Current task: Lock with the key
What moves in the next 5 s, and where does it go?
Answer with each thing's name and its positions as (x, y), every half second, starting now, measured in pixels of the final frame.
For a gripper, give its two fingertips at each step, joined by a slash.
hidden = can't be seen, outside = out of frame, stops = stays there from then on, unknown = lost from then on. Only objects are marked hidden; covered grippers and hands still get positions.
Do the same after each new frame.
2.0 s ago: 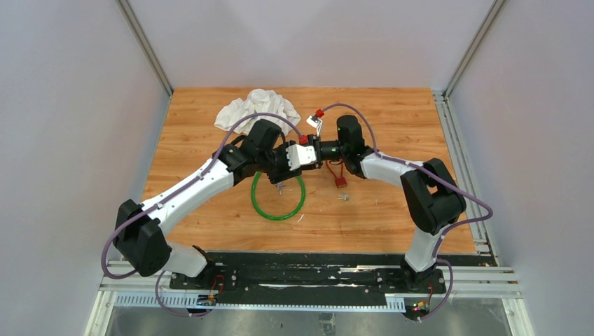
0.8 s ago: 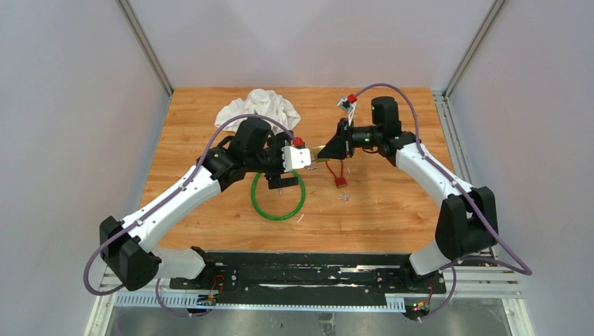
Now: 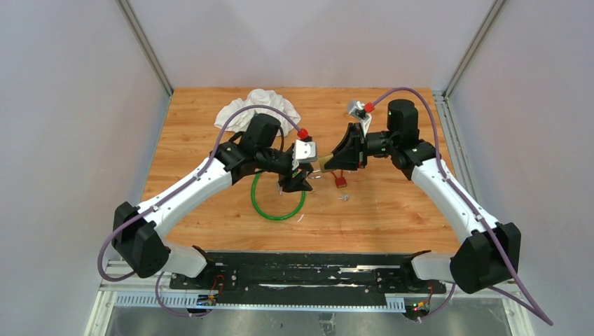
robot's left gripper: (313, 171)/(313, 189) (317, 177)/(317, 187) (318, 178)/(318, 178) (311, 171)/(312, 172) (307, 169)/(307, 169) (309, 174)/(309, 175) (310, 175)/(310, 176) stops
robot's right gripper: (325, 165)/(324, 161) (326, 166)/(326, 162) (326, 165)/(326, 161) (327, 170)/(328, 158) (329, 169)/(330, 156) (323, 178)/(324, 162) (320, 179)/(320, 170) (317, 181)/(317, 174) (318, 180)/(318, 175) (318, 181)/(319, 176) (325, 175)/(325, 171)

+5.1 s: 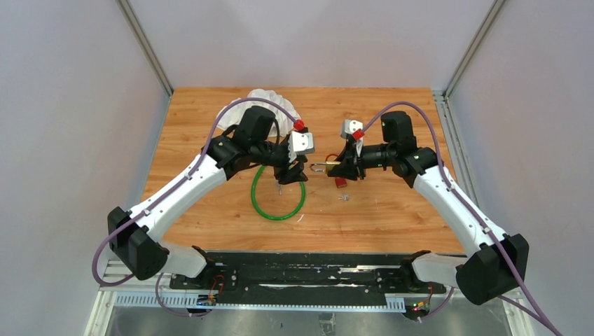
robot's left gripper: (307, 161)/(308, 179) (312, 170)/(313, 177) (315, 172)/(315, 177) (318, 174)/(318, 175) (319, 176)/(319, 177) (321, 176)/(321, 177) (320, 174)/(320, 175) (320, 173)/(320, 173) stops

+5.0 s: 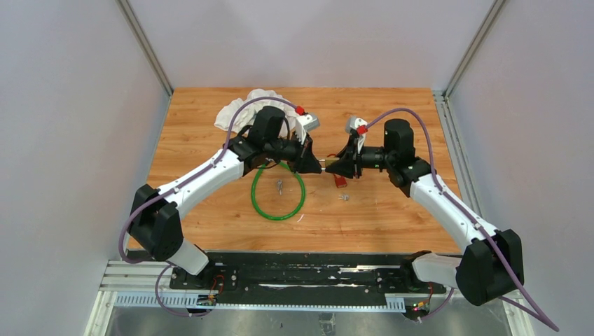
brass padlock: (329, 164) (328, 169) (323, 174) (328, 168) (330, 164) (327, 165) (326, 168) (322, 168) (318, 169) (315, 173) (315, 175)
robot's left gripper: (323, 170)/(323, 170) (320, 174)/(320, 174) (320, 170)/(323, 182) (313, 164)/(315, 185) (296, 147)/(302, 173) (316, 163)/(317, 183) (321, 174)/(321, 177) (319, 176)/(319, 177) (311, 173)/(311, 174) (307, 177)/(307, 178) (307, 179)/(307, 181)
robot's right gripper: (324, 169)/(324, 165) (322, 174)/(323, 170) (320, 180)/(320, 176) (323, 176)/(324, 172) (332, 165)/(333, 161) (325, 170)/(326, 165) (323, 173)/(323, 169) (322, 175)/(323, 169) (324, 180)/(325, 166) (326, 179)/(326, 168) (326, 177)/(327, 172)

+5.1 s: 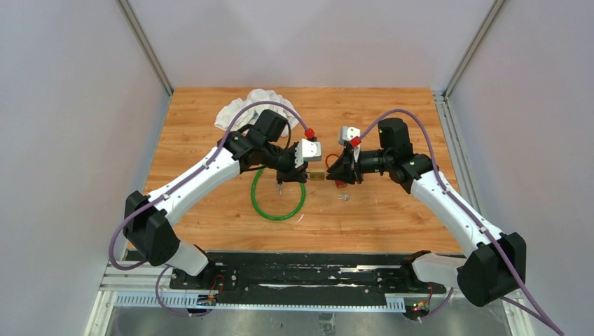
brass padlock: (315, 175) (315, 175) (315, 174) (308, 175) (300, 177) (302, 179) (303, 180) (304, 180) (304, 178) (303, 173) (299, 165)
small silver key: (328, 175) (328, 175) (328, 174) (321, 175) (314, 177) (317, 179) (317, 180) (317, 180) (318, 177) (320, 174) hidden
robot's left gripper: (307, 179)/(307, 181) (307, 179)/(307, 181) (307, 178)/(307, 179) (304, 177)/(304, 178) (291, 180)/(292, 181) (295, 184)/(295, 185) (296, 184)/(296, 185) (296, 184)/(296, 186) (297, 182)/(297, 183) (295, 176)/(295, 178) (290, 169)/(290, 170)
robot's right gripper: (326, 177)/(326, 172) (326, 175)/(326, 174) (327, 173)/(327, 173) (327, 173)/(327, 173) (334, 168)/(334, 167) (324, 183)/(324, 171) (316, 186)/(316, 181) (316, 182)/(316, 179) (317, 177)/(317, 176) (324, 172)/(324, 171) (337, 176)/(338, 176)

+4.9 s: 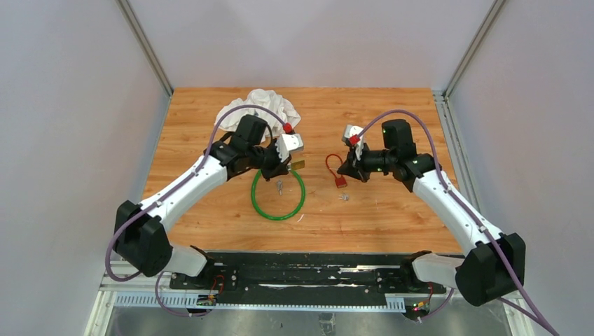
brass padlock: (296, 165) (310, 165) (310, 166) (309, 166) (308, 167) (308, 167) hidden hidden hidden (308, 167) (308, 167)
small silver key: hidden hidden hidden hidden hidden (316, 194) (314, 193) (311, 191) (311, 186) stops
robot's left gripper: (288, 170)/(288, 172) (305, 172)/(306, 172) (305, 174)/(306, 174) (303, 172)/(308, 173) (296, 167)/(303, 169) (273, 143)/(286, 150) (261, 133)/(275, 144) (255, 134)/(271, 146) (254, 134)/(270, 146) (251, 133)/(267, 145) (230, 121)/(255, 135)
robot's right gripper: (338, 171)/(338, 171) (333, 182)/(333, 181) (330, 185)/(330, 184) (329, 187)/(329, 187) (321, 186)/(321, 186) (313, 186)/(314, 185) (312, 186)/(314, 184) (314, 196)/(316, 193) (315, 189)/(316, 188) (310, 180)/(311, 178) (334, 148)/(348, 137)

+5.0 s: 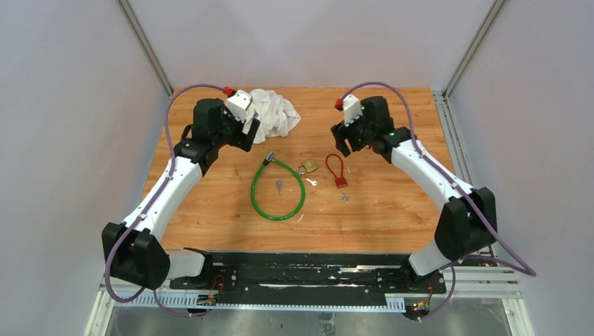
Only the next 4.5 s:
robot's left gripper: (229, 121)/(254, 134) (208, 113)/(236, 121) (193, 116)/(223, 119) (188, 127)/(218, 129) (194, 124)/(224, 127) (200, 127)/(229, 134) (195, 131)/(225, 138) (195, 134)/(225, 142) stops
robot's right gripper: (337, 146)/(352, 135) (377, 125)/(400, 116) (388, 126)/(414, 118) (389, 133)/(415, 126) (391, 138)/(418, 131) (392, 144)/(419, 136) (392, 142)/(420, 135) (390, 144)/(417, 136) (396, 143)/(425, 134) (394, 144)/(424, 134)

